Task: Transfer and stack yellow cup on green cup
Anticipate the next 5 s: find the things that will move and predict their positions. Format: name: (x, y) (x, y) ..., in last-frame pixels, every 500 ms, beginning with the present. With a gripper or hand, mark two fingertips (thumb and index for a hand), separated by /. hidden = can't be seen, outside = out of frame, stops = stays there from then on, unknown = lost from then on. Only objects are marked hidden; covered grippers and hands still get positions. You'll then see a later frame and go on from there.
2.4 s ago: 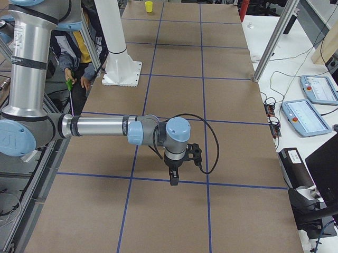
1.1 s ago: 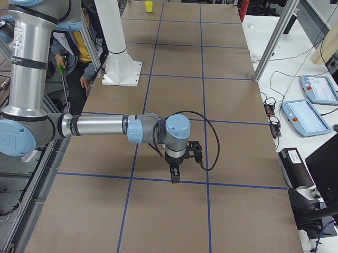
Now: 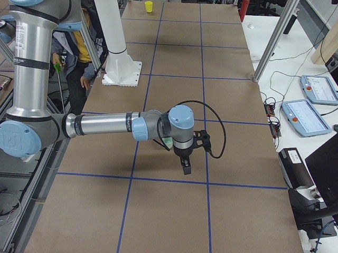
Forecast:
hand on the left: (58, 64)/(62, 66) (58, 65)/(62, 67) (58, 66)/(62, 67) (58, 65)/(62, 67) (59, 65)/(63, 67) (59, 65)/(63, 67) (60, 64)/(63, 66) (61, 65)/(64, 66) (62, 66)/(66, 68) (64, 69)/(69, 70) (67, 72)/(71, 73)
robot's right gripper: (182, 155)/(186, 172) (184, 153)/(188, 171) (181, 153)/(184, 171) (176, 156)/(178, 174) (172, 158)/(174, 176) (170, 160)/(172, 178) (168, 161)/(169, 179) (165, 162)/(167, 180) stops

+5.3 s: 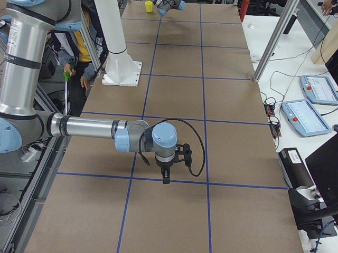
hand on the left: (68, 74)/(73, 74) (72, 74)/(76, 75) (76, 75)/(80, 75) (78, 76)/(82, 76) (79, 78)/(82, 78) (79, 81)/(83, 81) (80, 83)/(84, 83) stops
robot's left gripper: (154, 1)/outside (153, 4)/(158, 2) (151, 6)/(156, 4) (149, 7)/(154, 5) (147, 7)/(151, 5) (145, 7)/(149, 5) (145, 8)/(148, 5) (144, 8)/(148, 6) (144, 7)/(147, 5) (142, 2)/(145, 1) outside

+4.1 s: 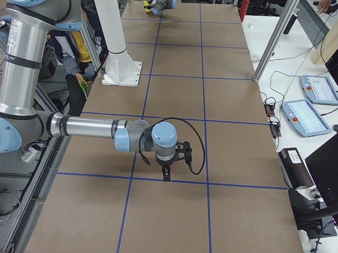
yellow cup: (148, 6) hidden hidden hidden hidden hidden hidden hidden hidden hidden (195, 19)
hand on the left: (82, 84)/(86, 84) (82, 84)/(86, 84) (81, 85)/(86, 85) (81, 85)/(84, 86) (81, 82)/(80, 87) stops
robot's left gripper: (144, 7)/(147, 5) (142, 2)/(145, 1) outside outside outside outside outside outside (194, 3)/(192, 7) (202, 9)/(197, 12) (198, 26)/(190, 26)
robot's right gripper: (165, 158)/(167, 177) (166, 158)/(167, 176) (167, 156)/(169, 175) (170, 155)/(173, 173) (170, 154)/(174, 172) (171, 154)/(174, 172) (172, 152)/(175, 170) (173, 149)/(177, 167) (177, 144)/(183, 161) (182, 136)/(188, 152) (189, 115)/(196, 131)

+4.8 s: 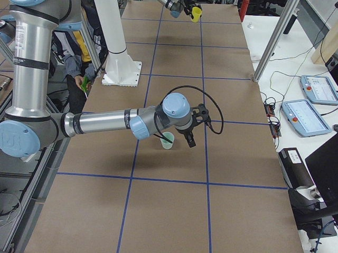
yellow cup: (196, 14) (194, 24) (192, 33) (190, 40) (187, 46) (185, 47) (184, 49) stops
robot's left gripper: (201, 17)/(194, 18) (196, 32)/(188, 32) (195, 40)/(186, 40) (193, 46)/(184, 47) (190, 50)/(181, 51) (189, 50)/(180, 51) (189, 50)/(180, 51) stops
robot's right gripper: (185, 126)/(192, 143) (195, 99)/(201, 115) (196, 68)/(200, 83) (188, 51)/(189, 64) (184, 43)/(184, 55) (185, 41)/(185, 52) (187, 43)/(187, 54) (185, 45)/(185, 56) (184, 46)/(184, 56) (184, 46)/(184, 55) (184, 51)/(184, 51)

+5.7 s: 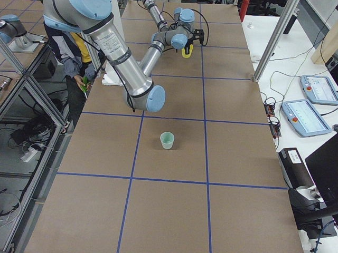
yellow cup: (187, 51) (198, 63) (209, 76) (218, 88) (218, 97) (215, 107) (207, 117) (194, 124) (180, 128) (173, 131) (169, 134)
robot's left gripper: (189, 51)/(177, 52) (191, 51)/(180, 52) (198, 50)/(187, 53) (206, 45)/(196, 50) (211, 34)/(204, 40) (211, 15)/(204, 20) outside/(203, 3) outside/(197, 0) stops
robot's right gripper: (187, 53)/(187, 54) (201, 63)/(201, 64) (213, 78)/(213, 79) (220, 91)/(220, 91) (221, 104)/(221, 104) (216, 116)/(216, 116) (208, 119)/(208, 120) (195, 127)/(195, 128) (179, 132)/(179, 132) (171, 132)/(171, 133) (168, 137)/(168, 137)

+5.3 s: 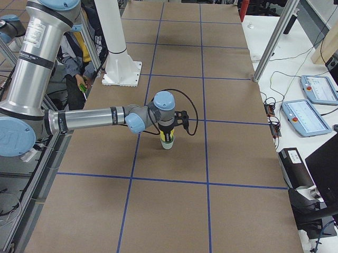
robot's left gripper: outside outside outside outside/(194, 0) outside/(191, 0) outside stops
robot's right gripper: (168, 137)/(168, 137) (168, 138)/(168, 139) (168, 134)/(169, 140) (171, 130)/(173, 145) (176, 141)/(177, 157) (171, 155)/(173, 173) (166, 170)/(166, 188) stops

